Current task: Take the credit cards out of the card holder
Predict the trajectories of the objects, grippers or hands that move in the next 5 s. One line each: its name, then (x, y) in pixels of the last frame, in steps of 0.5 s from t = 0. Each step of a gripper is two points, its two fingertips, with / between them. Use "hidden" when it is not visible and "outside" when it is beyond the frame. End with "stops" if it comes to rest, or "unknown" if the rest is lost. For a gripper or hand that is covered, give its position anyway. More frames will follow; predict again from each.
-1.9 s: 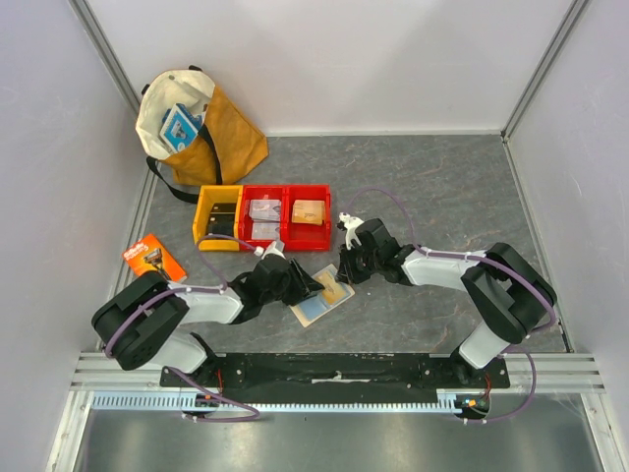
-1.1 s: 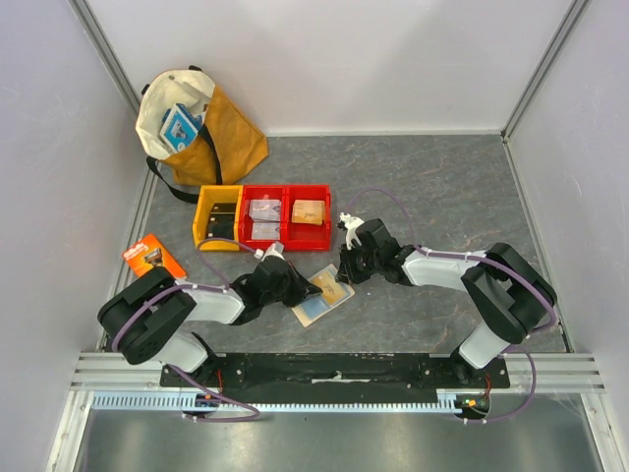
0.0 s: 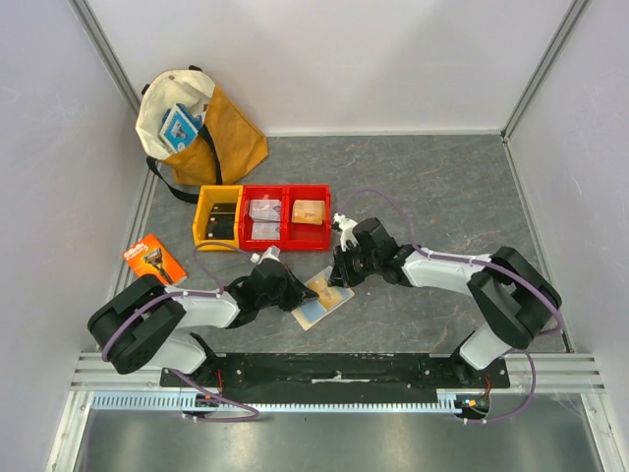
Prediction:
gold credit card: (324, 292) (324, 292) (324, 292) (324, 292) (322, 294) (321, 296) (320, 298) (318, 301) (309, 295) (306, 265) (308, 215)
robot's left gripper: (317, 295)/(317, 295) (316, 296)/(316, 295) (315, 296)/(318, 294) (319, 296)/(319, 296) (314, 300)/(314, 300) (313, 303)/(313, 303) (318, 302)/(318, 302) (312, 305)/(312, 305) (303, 299)/(303, 299) (299, 279)/(299, 279) (302, 212)/(302, 212)
robot's right gripper: (329, 283)/(330, 283) (330, 284)/(330, 284) (332, 282)/(332, 282) (332, 282)/(332, 282) (330, 283)/(330, 283) (331, 283)/(331, 283) (321, 280)/(321, 280) (324, 278)/(324, 278) (330, 276)/(332, 275) (338, 254)/(360, 247) (380, 236)/(409, 234)

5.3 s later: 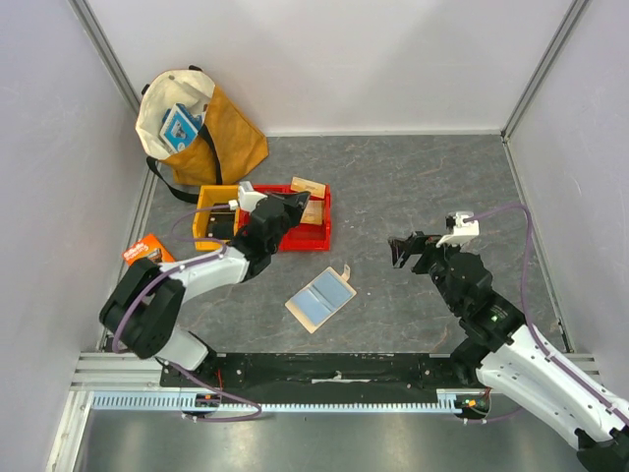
gold credit card: (308, 188) (309, 196) (309, 206) (309, 211) stops
robot's left gripper: (307, 192)/(307, 192) (307, 205)/(307, 205) (310, 205)/(311, 204) (310, 208)/(316, 193) (320, 245)/(330, 239) (314, 300)/(317, 299) (311, 311)/(311, 311) stops
robot's right gripper: (391, 238)/(422, 236) (399, 238)/(431, 237) (400, 239)/(432, 238) (395, 243)/(427, 240) (354, 271)/(376, 262) (333, 286)/(344, 281) (335, 290)/(342, 286) stops

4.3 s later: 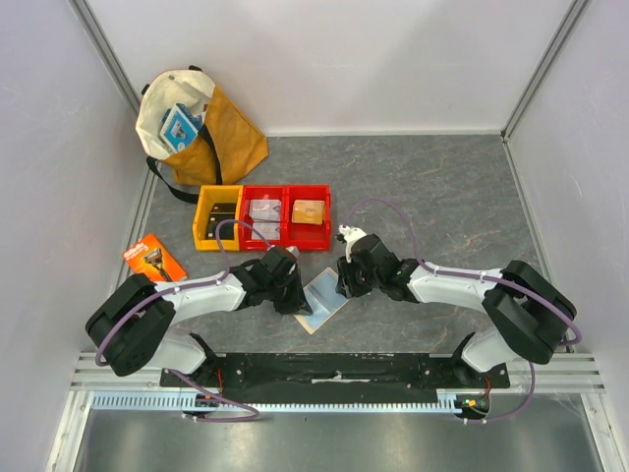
robot's right gripper: (337, 289)/(343, 287) (337, 292)/(341, 290) (333, 293)/(337, 291) (336, 288)/(342, 285) (337, 291)/(342, 288) (336, 293)/(340, 291) (330, 295)/(334, 293) (309, 314)/(312, 311) (315, 294)/(327, 284) (324, 293)/(339, 283) (326, 296)/(339, 287)

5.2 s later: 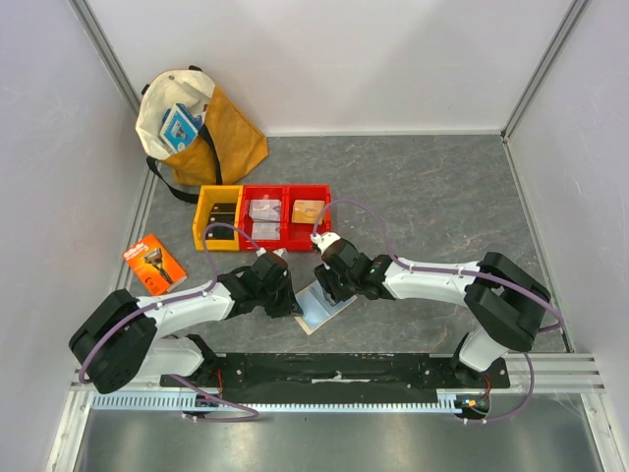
robot's left gripper: (301, 312)/(301, 312) (301, 312)/(301, 312) (301, 312)/(301, 312) (301, 312)/(301, 312) (301, 312)/(301, 312) (301, 312)/(301, 312) (301, 312)/(301, 312) (301, 313)/(301, 313) (302, 312)/(302, 312) (289, 311)/(290, 310) (281, 302)/(284, 300)
robot's right gripper: (326, 296)/(338, 288) (326, 297)/(334, 292) (330, 296)/(333, 294) (325, 301)/(325, 301) (322, 298)/(336, 289) (331, 298)/(346, 289) (336, 302)/(348, 296) (338, 300)/(344, 297) (332, 302)/(332, 302) (311, 321)/(313, 319) (307, 322)/(318, 310)

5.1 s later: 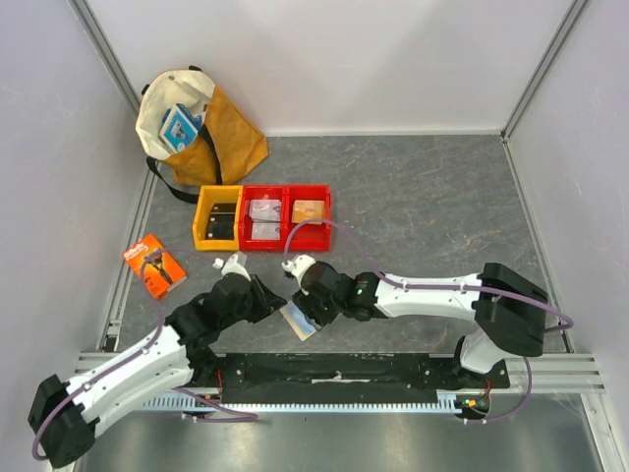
robot's left gripper: (282, 303)/(284, 301) (293, 316)/(295, 316) stops
robot's right gripper: (308, 318)/(319, 306) (331, 299)/(345, 291) (334, 303)/(342, 298) (336, 303)/(341, 300) (337, 305)/(345, 301) (338, 306)/(344, 302) (341, 304)/(341, 304) (333, 308)/(333, 308) (330, 302)/(343, 295) (336, 304)/(348, 298) (338, 305)/(344, 302)

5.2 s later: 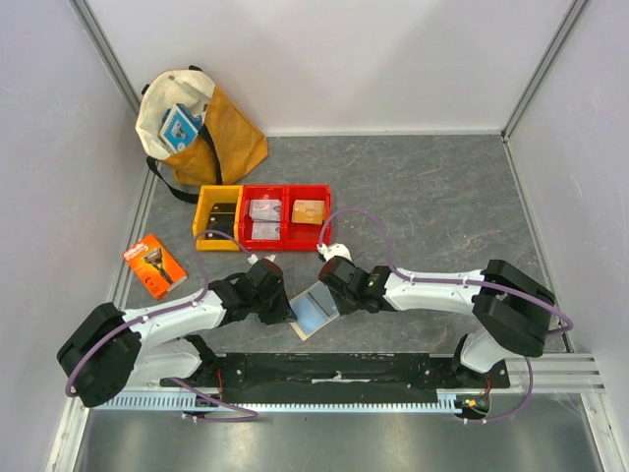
robot's right gripper: (339, 305)/(343, 302) (340, 304)/(340, 304) (336, 306)/(336, 306) (337, 308)/(352, 301) (334, 308)/(345, 303) (334, 308)/(346, 302) (333, 308)/(345, 303) (336, 307)/(343, 303) (337, 307)/(343, 303) (333, 304)/(333, 304) (317, 316)/(317, 316)

